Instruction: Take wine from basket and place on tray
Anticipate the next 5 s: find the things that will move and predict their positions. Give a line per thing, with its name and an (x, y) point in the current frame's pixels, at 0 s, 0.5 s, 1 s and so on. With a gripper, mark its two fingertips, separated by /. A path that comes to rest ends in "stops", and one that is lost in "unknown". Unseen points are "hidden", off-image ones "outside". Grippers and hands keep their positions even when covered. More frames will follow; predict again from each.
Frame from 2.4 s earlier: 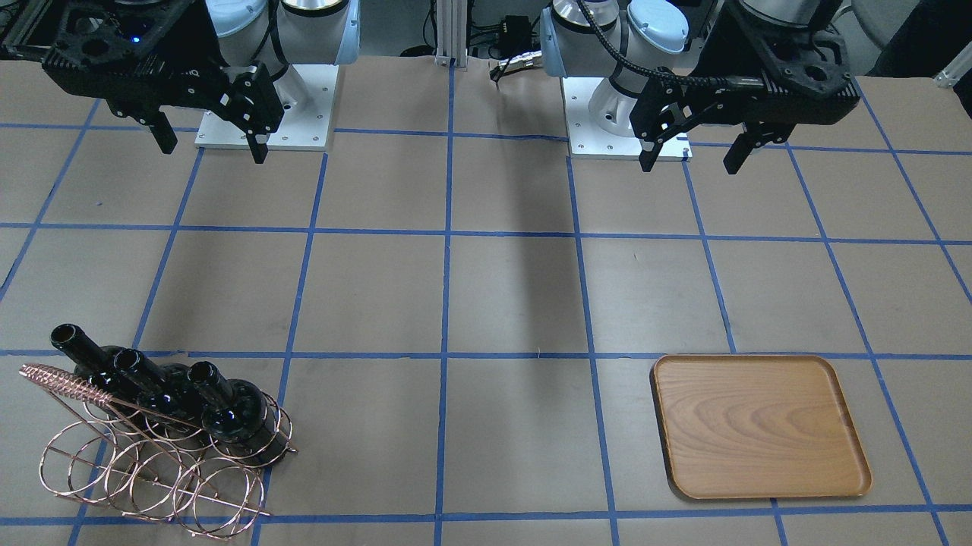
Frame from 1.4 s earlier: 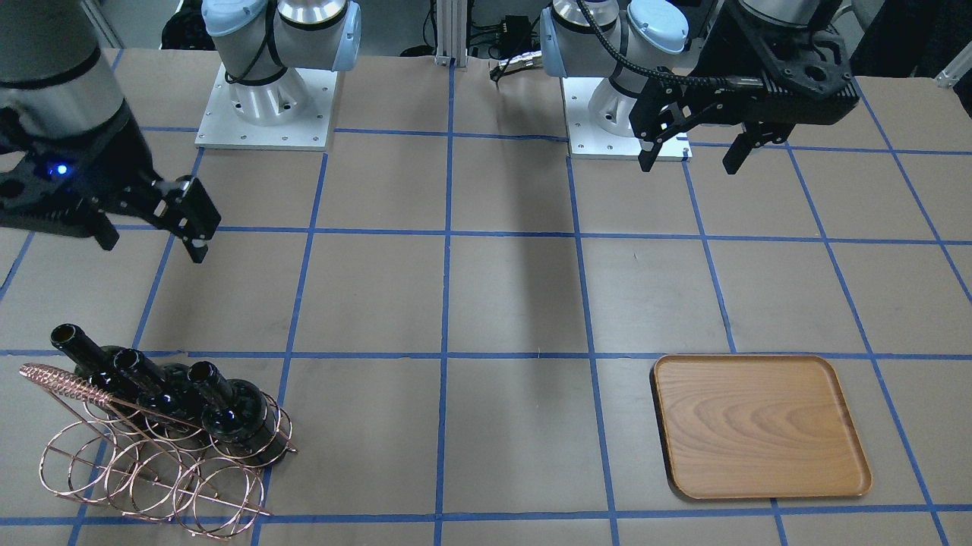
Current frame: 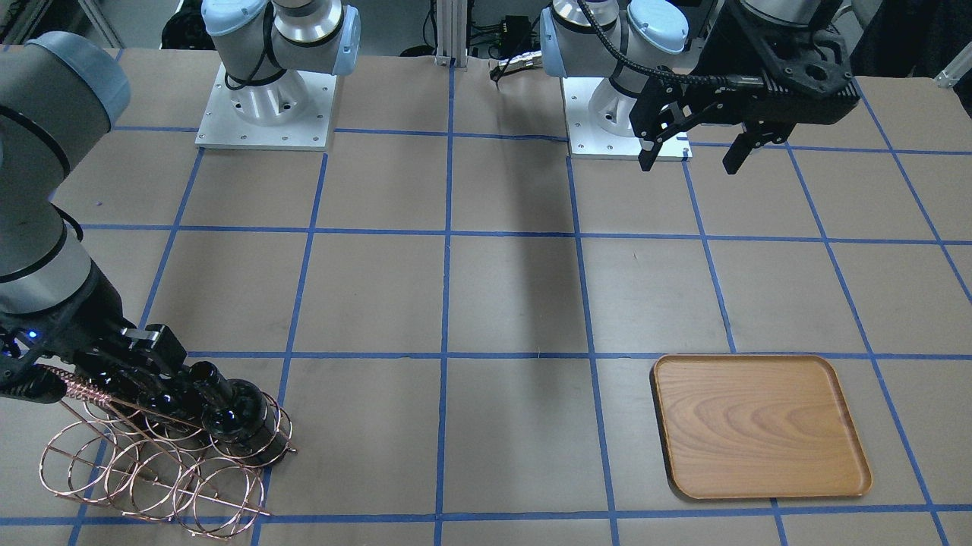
dark wine bottle: (167, 394) (167, 394) (170, 364) (174, 328) (178, 293) (356, 265) (415, 274) (455, 289) (472, 296) stops
robot's left gripper: (723, 170)/(646, 167) (723, 170)/(646, 167) (722, 168)/(645, 165) (716, 154)/(641, 151) (716, 152)/(640, 149) (716, 152)/(641, 149) (718, 152)/(642, 148) (719, 152)/(643, 148) (718, 152)/(643, 148) (695, 166)/(621, 163) (595, 199)/(523, 198)
robot's right gripper: (170, 380)/(101, 369) (164, 379)/(122, 373) (158, 372)/(131, 368) (137, 337)/(108, 333) (163, 230)/(131, 225) (363, 203)/(335, 198) (471, 243)/(447, 240) (485, 260)/(463, 258) (482, 256)/(417, 251) (315, 225)/(232, 220) (230, 184)/(143, 180)

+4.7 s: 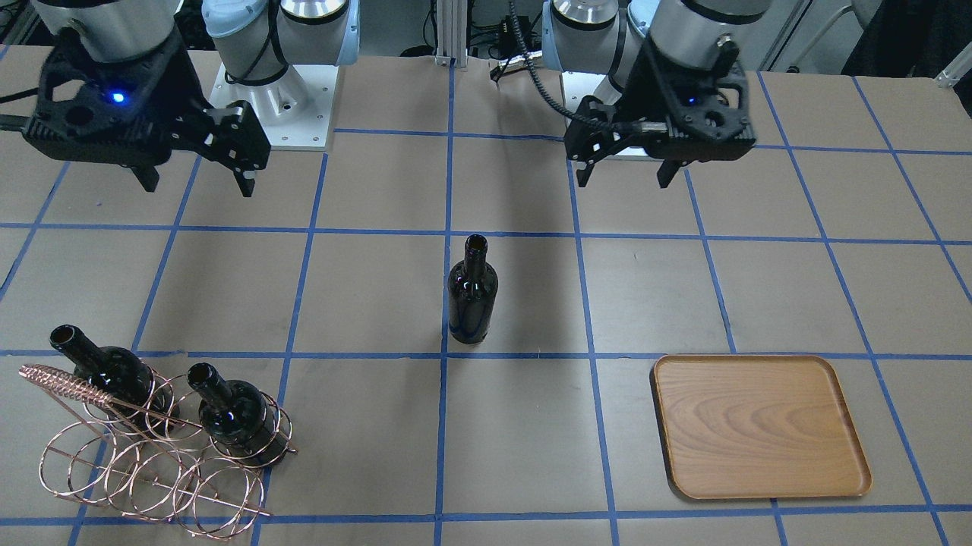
dark wine bottle: (472, 296) (472, 296) (472, 296) (472, 296) (472, 296) (507, 310) (612, 342) (756, 370) (784, 378) (800, 385) (800, 393)
robot's left gripper: (660, 180)/(587, 178) (548, 209)/(478, 209) (508, 232)/(442, 231) (502, 251)/(439, 249) (485, 254)/(458, 253) (505, 261)/(481, 259) (639, 302)/(614, 300) (811, 324)/(786, 324) (850, 330)/(827, 330) (852, 341)/(828, 341) (850, 344)/(827, 344)
robot's right gripper: (255, 195)/(167, 190) (232, 185)/(147, 180) (232, 180)/(147, 176) (230, 172)/(144, 168) (229, 175)/(143, 171) (230, 175)/(143, 171) (230, 175)/(143, 170) (239, 182)/(155, 180) stops

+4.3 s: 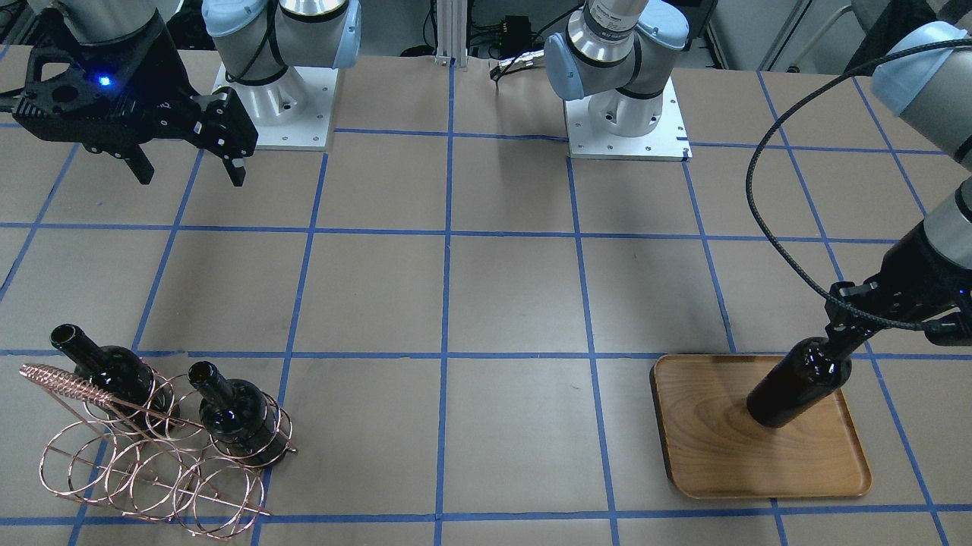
robot's left gripper: (851, 337)/(828, 337) (851, 343)/(827, 343) (856, 344)/(819, 344) (877, 325)/(810, 325) (824, 220)/(753, 221) (682, 159)/(607, 160) (642, 153)/(565, 151) (642, 149)/(565, 147) (641, 148)/(565, 146) (643, 150)/(566, 150) (667, 143)/(591, 149)

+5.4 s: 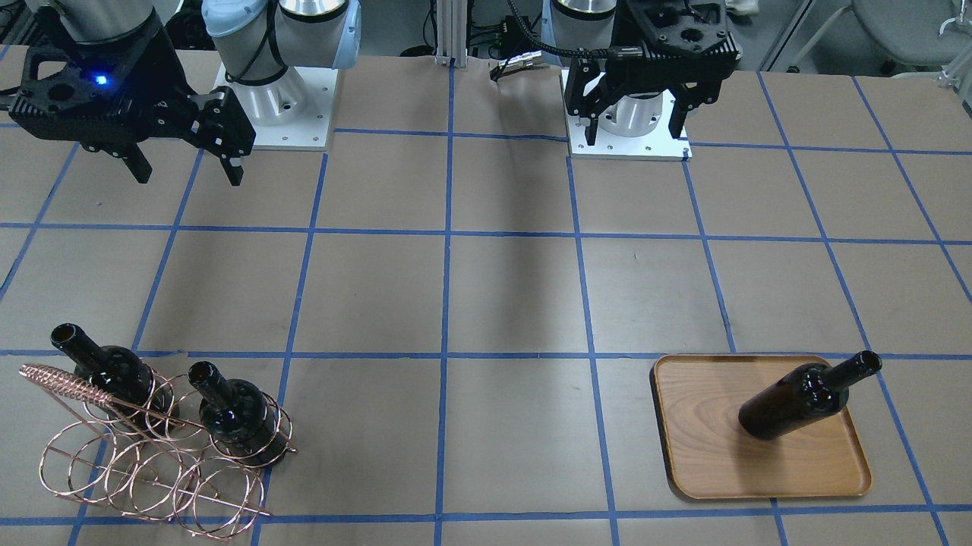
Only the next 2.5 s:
robot's left gripper: (669, 136)/(593, 142) (663, 127)/(586, 130) (671, 122)/(594, 126) (660, 123)/(585, 125) (650, 140)/(577, 136) (665, 145)/(590, 143)

